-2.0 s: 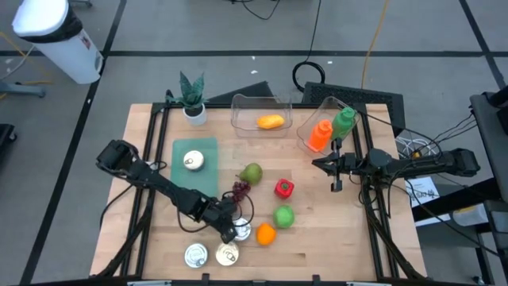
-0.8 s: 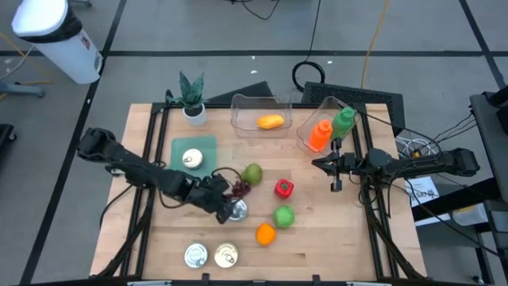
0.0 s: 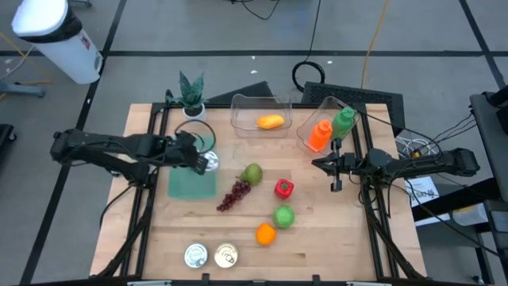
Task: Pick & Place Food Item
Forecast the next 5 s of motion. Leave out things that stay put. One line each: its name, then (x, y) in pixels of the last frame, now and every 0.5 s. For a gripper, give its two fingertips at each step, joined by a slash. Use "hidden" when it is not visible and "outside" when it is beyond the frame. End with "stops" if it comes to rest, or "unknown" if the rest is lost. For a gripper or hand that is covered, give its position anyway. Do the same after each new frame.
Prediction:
short silver can: (209, 162) (191, 153) (189, 153) (190, 154) (191, 155) (192, 156) (192, 156) (192, 156) (192, 156) hidden (192, 156)
robot's left gripper: (200, 155)/(200, 155) (182, 146)/(182, 146) (180, 149)/(180, 149) (182, 151)/(182, 151) (183, 151)/(183, 151) (184, 153)/(184, 153) (183, 153)/(184, 153) (184, 151)/(185, 151) (188, 144)/(189, 144) (217, 149)/(217, 149) (214, 165)/(215, 166)

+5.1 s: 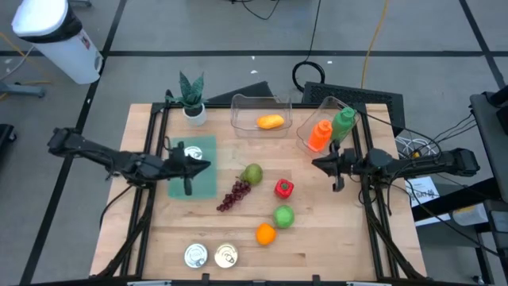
red bell pepper: (284, 188) (284, 188) (284, 188) (284, 188) (283, 188) (282, 188) (280, 185) (280, 175) (277, 174) (276, 179) (277, 182)
robot's left gripper: (211, 163)/(211, 164) (206, 159)/(206, 160) (206, 158)/(206, 159) (206, 158)/(206, 159) (206, 158)/(206, 159) (206, 158)/(206, 159) (206, 157)/(206, 158) (210, 151)/(210, 152) (235, 159)/(237, 170) (263, 173)/(263, 190) (270, 175)/(269, 192)
robot's right gripper: (311, 163)/(311, 163) (316, 156)/(316, 156) (327, 173)/(326, 171) (287, 193)/(286, 173) (283, 199)/(286, 182) (280, 197)/(284, 181) (278, 192)/(281, 179) (280, 182)/(284, 166) (278, 183)/(280, 167) (277, 187)/(277, 170) (278, 190)/(277, 173)

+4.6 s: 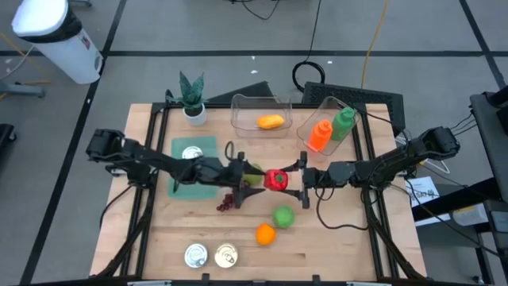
red bell pepper: (275, 180) (277, 181) (276, 179) (276, 179) (276, 178) (276, 179) (276, 181) (275, 181) (274, 178) (273, 174) (268, 155)
robot's left gripper: (266, 173)/(266, 189) (269, 173)/(270, 189) (267, 165)/(270, 184) (267, 167)/(270, 187) (263, 163)/(269, 182) (266, 164)/(270, 188) (269, 165)/(272, 189) (272, 167)/(272, 190) (272, 172)/(272, 187) (271, 168)/(272, 184) (259, 142)/(264, 156)
robot's right gripper: (277, 188)/(277, 171) (278, 190)/(277, 173) (278, 190)/(277, 173) (278, 190)/(277, 173) (277, 188)/(277, 171) (277, 189)/(277, 172) (279, 191)/(277, 173) (278, 193)/(275, 174) (277, 192)/(274, 173) (282, 184)/(282, 163) (297, 177)/(298, 158)

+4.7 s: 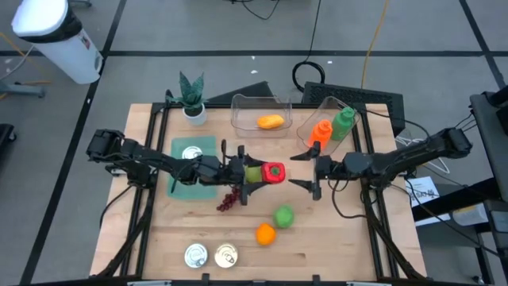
red bell pepper: (273, 172) (265, 143) (256, 114) (251, 110) (247, 116) (247, 120) stops
robot's left gripper: (270, 164)/(272, 180) (255, 121)/(261, 134) (251, 104)/(259, 112) (243, 110)/(253, 115) (241, 110)/(255, 117) (243, 106)/(256, 118) (236, 142)/(240, 165) (223, 154)/(225, 176) stops
robot's right gripper: (288, 179)/(289, 159) (302, 173)/(303, 156) (305, 173)/(306, 155) (305, 173)/(306, 155) (305, 173)/(306, 155) (305, 173)/(306, 155) (306, 184)/(304, 165) (294, 211)/(293, 190) (284, 224)/(283, 202) (282, 226)/(279, 206) (284, 228)/(281, 210)

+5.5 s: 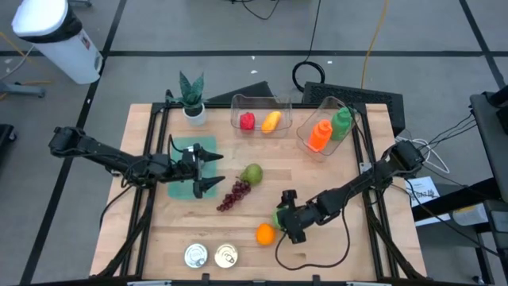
round green fruit: (283, 218) (287, 207) (288, 191) (284, 175) (284, 175) (285, 177) (284, 176) (283, 174) (281, 166) (269, 135) (265, 113)
robot's left gripper: (224, 156)/(225, 177) (224, 157)/(225, 176) (227, 153)/(231, 173) (259, 159)/(263, 182) (281, 164)/(282, 185) (285, 166)/(285, 188) (285, 169)/(285, 185) (284, 170)/(285, 185) (279, 162)/(282, 179) (268, 125)/(273, 142) (260, 104)/(269, 113)
robot's right gripper: (286, 225)/(282, 205) (287, 222)/(284, 205) (285, 198)/(287, 178) (281, 181)/(283, 161) (283, 182)/(282, 162) (283, 183)/(281, 164) (282, 183)/(279, 164) (289, 182)/(286, 162) (293, 175)/(293, 156) (301, 173)/(301, 153) (301, 172)/(302, 152)

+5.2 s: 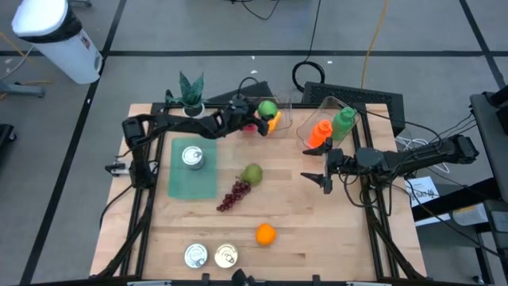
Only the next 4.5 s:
round green fruit: (267, 110) (263, 109) (263, 110) (260, 112) (259, 114) (265, 117) (266, 124) (261, 127) stops
robot's left gripper: (262, 106)/(272, 114) (256, 103)/(268, 112) (255, 104)/(269, 114) (255, 106)/(269, 116) (252, 110)/(265, 120) (259, 111)/(272, 120) (261, 120)/(272, 130) (254, 115)/(267, 126) (251, 113)/(260, 130) (238, 145)/(238, 168)

